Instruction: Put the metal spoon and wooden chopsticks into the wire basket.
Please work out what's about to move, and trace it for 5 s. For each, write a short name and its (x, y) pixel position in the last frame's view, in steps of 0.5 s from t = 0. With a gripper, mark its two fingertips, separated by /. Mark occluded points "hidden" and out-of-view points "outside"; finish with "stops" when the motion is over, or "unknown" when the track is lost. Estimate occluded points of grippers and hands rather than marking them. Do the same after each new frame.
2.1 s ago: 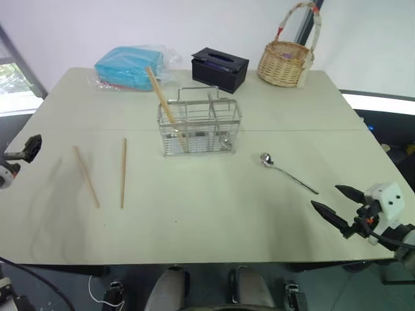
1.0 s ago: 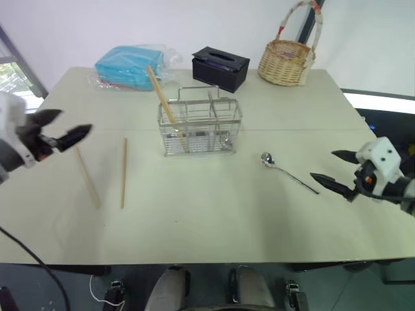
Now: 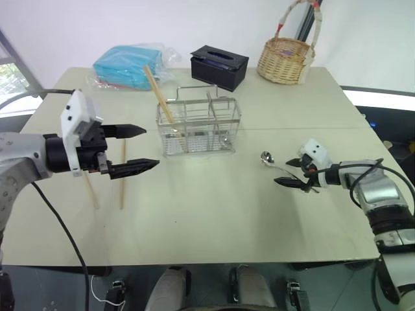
long metal spoon: (289, 173) (292, 170) (290, 170) (286, 166) (265, 133) (220, 70) (210, 115) (209, 121) (210, 121) (216, 121) (216, 121)
left gripper: (147, 131)/(160, 161) (150, 132)/(163, 163) (147, 122)/(160, 153) (149, 115)/(162, 146) (148, 112)/(162, 143) (147, 107)/(163, 137) (142, 100)/(160, 131) (109, 102)/(123, 121) (72, 117)/(79, 122) (79, 145)/(88, 153) (77, 150)/(85, 156)
right gripper: (285, 163)/(274, 179) (285, 165)/(282, 168) (282, 166)/(279, 169) (279, 162)/(276, 165) (260, 129)/(258, 132) (222, 60)/(216, 64) (223, 72)/(202, 78) (236, 97)/(223, 118) (246, 137)/(245, 175) (248, 140)/(243, 174) (248, 138)/(240, 171)

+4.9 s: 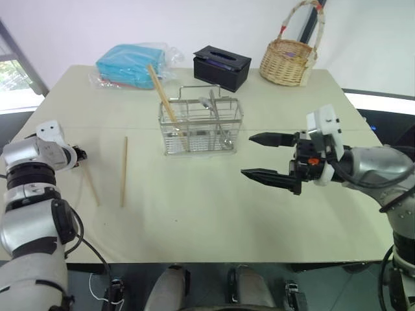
wooden chopstick: (87, 176) (84, 178) (64, 62) (101, 35) (137, 74) (164, 106) stops
left gripper: (78, 149)/(86, 156) (75, 155)/(79, 157) outside outside outside (158, 51)/(181, 52) (73, 67)/(84, 70) (132, 141)/(141, 148) (130, 132)/(138, 139) (125, 140)/(131, 144) (120, 147)/(124, 149)
right gripper: (248, 138)/(241, 171) (246, 139)/(239, 171) (252, 129)/(243, 160) (257, 121)/(246, 150) (264, 113)/(249, 141) (268, 108)/(252, 133) (259, 111)/(245, 137) (254, 113)/(240, 139) (255, 116)/(241, 141) stops

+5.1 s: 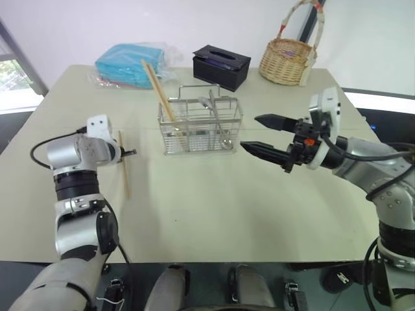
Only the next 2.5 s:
wooden chopstick: (124, 165) (64, 28) (156, 40) (166, 72) (172, 96) (174, 98)
left gripper: (119, 148)/(123, 150) (38, 0)/(42, 0) (145, 0)/(150, 0) (162, 49)/(169, 49) (153, 57)/(173, 59) (136, 43)/(169, 47)
right gripper: (254, 118)/(240, 143) (256, 109)/(241, 134) (260, 109)/(244, 133) (262, 106)/(245, 130) (260, 103)/(243, 127) (257, 103)/(240, 128)

